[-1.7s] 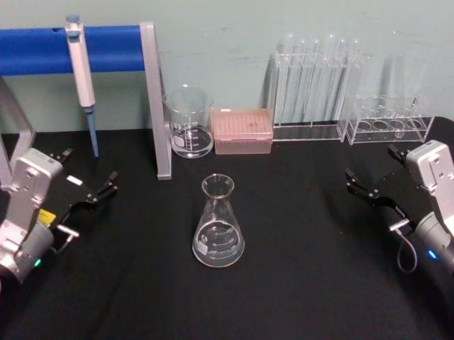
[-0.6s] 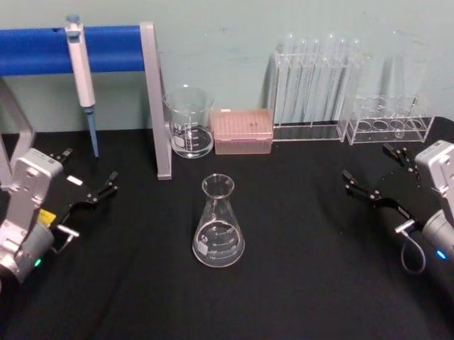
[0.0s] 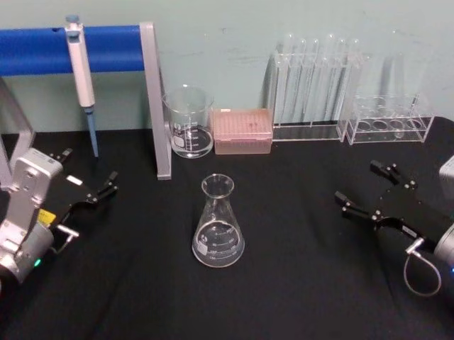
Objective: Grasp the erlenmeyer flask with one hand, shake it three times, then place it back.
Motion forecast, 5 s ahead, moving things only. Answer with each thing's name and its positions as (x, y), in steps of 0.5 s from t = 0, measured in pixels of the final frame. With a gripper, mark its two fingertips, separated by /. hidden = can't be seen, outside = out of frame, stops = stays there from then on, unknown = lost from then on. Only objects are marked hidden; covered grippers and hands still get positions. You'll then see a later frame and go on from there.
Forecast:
robot's right gripper: (341, 196)/(375, 167) (307, 208)/(336, 174) (276, 216)/(302, 179) (256, 219)/(279, 181) (238, 214)/(259, 176) (223, 209)/(243, 172) (211, 210)/(231, 174) (206, 210)/(226, 174) stops

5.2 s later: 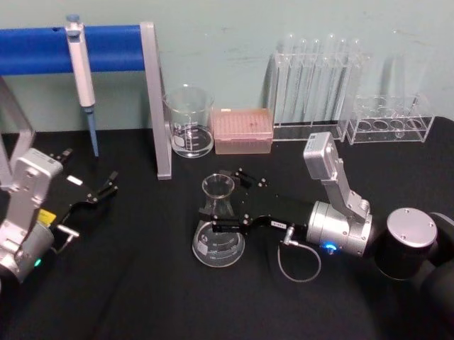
glass erlenmeyer flask: (219, 224) (219, 223) (219, 223) (219, 214) (219, 192) (232, 163) (219, 161) (187, 182) (201, 171) (267, 143) (292, 138)
robot's right gripper: (203, 212)/(223, 176) (207, 204)/(218, 182) (208, 202)/(217, 185) (209, 202)/(218, 185) (211, 170)/(221, 153) (229, 130)/(242, 115) (220, 130)/(233, 114) (174, 161)/(185, 141) (188, 147)/(201, 129) (259, 113)/(276, 99) (327, 104)/(347, 93)

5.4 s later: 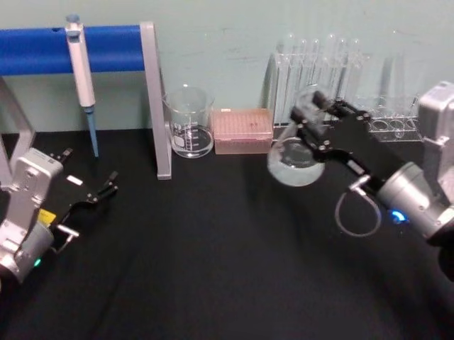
glass erlenmeyer flask: (301, 140) (221, 167) (195, 177) (231, 165) (287, 149) (302, 144) (247, 167) (212, 185) (211, 198) (212, 212) (213, 222)
robot's right gripper: (298, 112)/(316, 99) (199, 145)/(214, 127) (173, 157)/(187, 138) (234, 127)/(250, 111) (316, 111)/(335, 98) (298, 117)/(316, 105) (223, 145)/(238, 129) (201, 159)/(215, 142) (198, 172)/(211, 155) (198, 191)/(210, 174) (199, 202)/(211, 185)

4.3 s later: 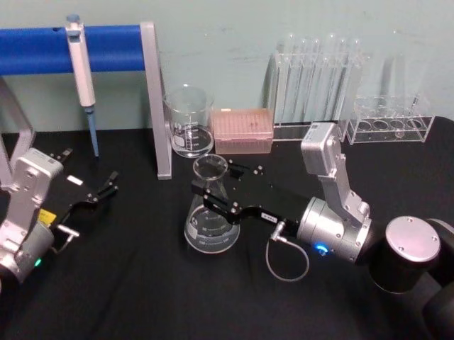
glass erlenmeyer flask: (211, 208) (213, 218) (214, 226) stops
robot's right gripper: (198, 183)/(211, 166) (199, 198)/(211, 182) (199, 203)/(211, 187) (200, 204)/(212, 188) (200, 204)/(212, 188) (198, 207)/(214, 186) (194, 214)/(219, 180) (195, 217)/(220, 183) (224, 230)/(250, 196) (286, 178)/(322, 153) (299, 165)/(336, 146)

